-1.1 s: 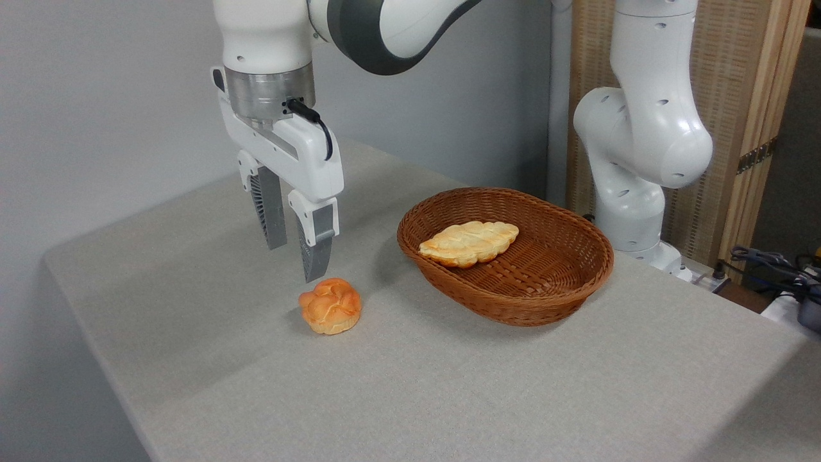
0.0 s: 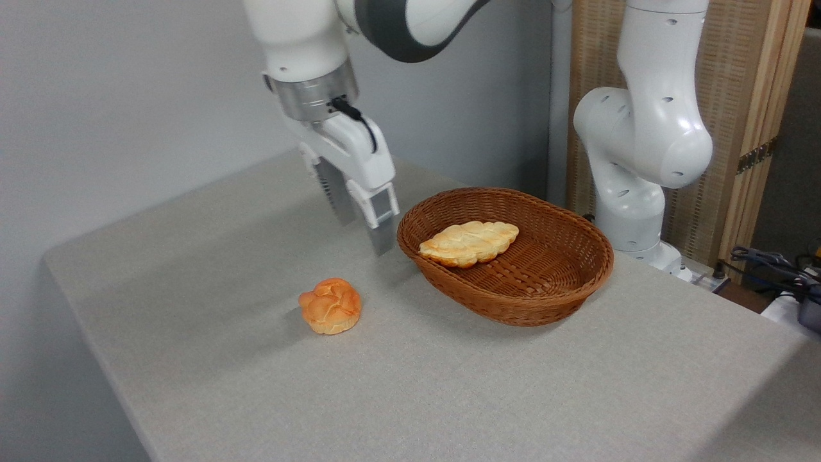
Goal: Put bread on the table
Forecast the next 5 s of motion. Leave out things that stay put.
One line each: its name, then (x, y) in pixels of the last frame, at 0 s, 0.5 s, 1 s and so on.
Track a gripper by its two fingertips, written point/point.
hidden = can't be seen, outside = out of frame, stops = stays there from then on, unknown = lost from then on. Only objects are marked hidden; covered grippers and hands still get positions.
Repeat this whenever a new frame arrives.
long braided bread: (470, 243) (470, 243) (470, 243) (469, 244) (468, 243) (458, 229) (411, 237) (358, 280) (357, 315) (359, 346) (361, 376)
robot gripper: (346, 222)/(384, 252) (415, 218)/(446, 245) (448, 235)/(469, 254) (455, 248)/(469, 264) (454, 251)/(465, 263) (444, 234)/(454, 245) (392, 233)/(406, 251) (334, 261)/(354, 293) (325, 276)/(348, 309) (308, 258)/(335, 292) (291, 240)/(322, 275)

